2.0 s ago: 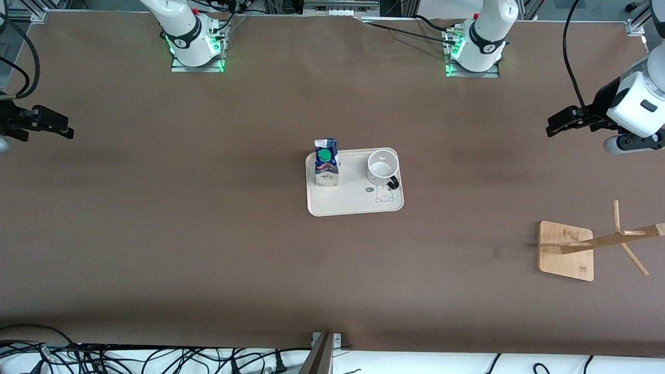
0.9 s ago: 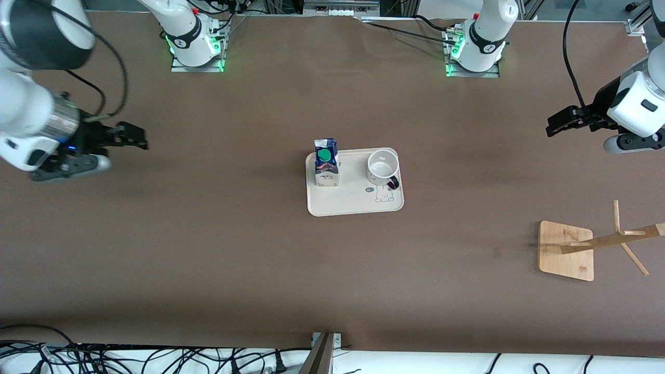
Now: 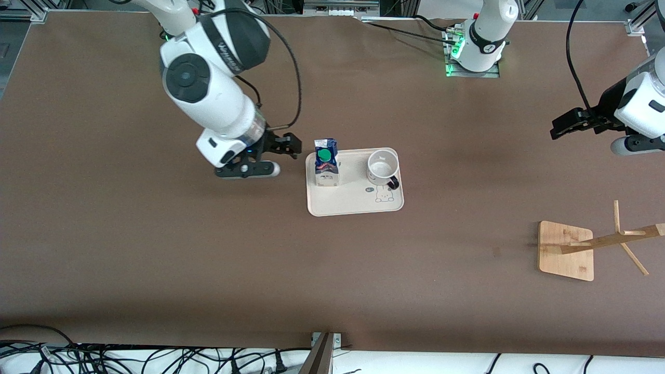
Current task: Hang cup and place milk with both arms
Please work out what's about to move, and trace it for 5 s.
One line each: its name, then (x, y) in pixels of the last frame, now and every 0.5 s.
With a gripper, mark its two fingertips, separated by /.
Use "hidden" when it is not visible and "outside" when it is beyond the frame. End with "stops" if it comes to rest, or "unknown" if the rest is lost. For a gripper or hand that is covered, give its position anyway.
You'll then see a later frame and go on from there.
blue and white milk carton: (326, 163) (326, 163) (326, 163) (326, 163) (326, 163) (326, 163) (326, 163) (321, 165) (296, 164) (260, 163) (202, 158)
robot's left gripper: (554, 135)/(593, 130) (546, 136)/(586, 132) (540, 138)/(579, 135) (538, 139)/(577, 135) (538, 139)/(576, 135) (537, 139)/(576, 135) (537, 139)/(576, 135) (535, 140)/(574, 137) (506, 154)/(541, 147) (432, 169)/(462, 157) (378, 173)/(404, 158)
robot's right gripper: (260, 158)/(294, 156) (284, 163)/(317, 164) (290, 163)/(322, 166) (298, 161)/(330, 163) (313, 158)/(344, 158) (312, 160)/(342, 160) (319, 161)/(336, 161) (317, 161)/(334, 161) (294, 153)/(312, 153) (241, 153)/(261, 150) (148, 155)/(168, 154)

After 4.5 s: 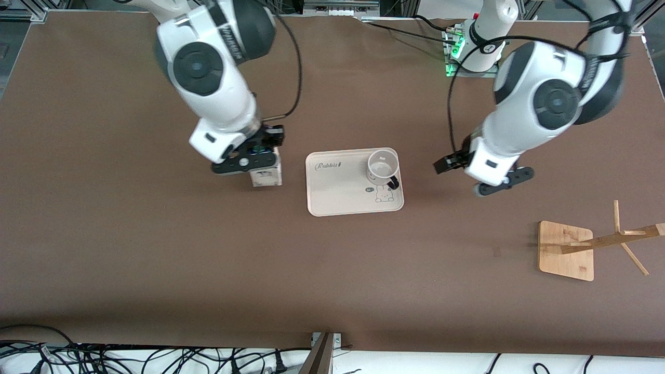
blue and white milk carton: (265, 163) (207, 158) (148, 153) (147, 165) (151, 170) (149, 175) stops
white smiley mug with black handle: (383, 167) hidden hidden hidden hidden (457, 182) (540, 199) (592, 209) (616, 212) (612, 234) (608, 229)
robot's left gripper: (438, 169)/(469, 157) (380, 172)/(406, 158) (360, 179)/(383, 163) (367, 177)/(376, 172) (376, 173)/(378, 172) (451, 177)/(454, 176) (537, 195)/(539, 194) (580, 200)/(583, 200) (607, 203)/(610, 203) (607, 205)/(613, 205) (585, 202)/(619, 205)
robot's right gripper: (249, 152)/(269, 149) (154, 156)/(174, 155) (112, 147)/(131, 146) (124, 159)/(141, 158) (131, 163)/(148, 161) (122, 165)/(149, 162) (90, 161)/(122, 159) (68, 151)/(103, 148) (43, 133)/(81, 130) (31, 130)/(76, 126) (26, 133)/(71, 129)

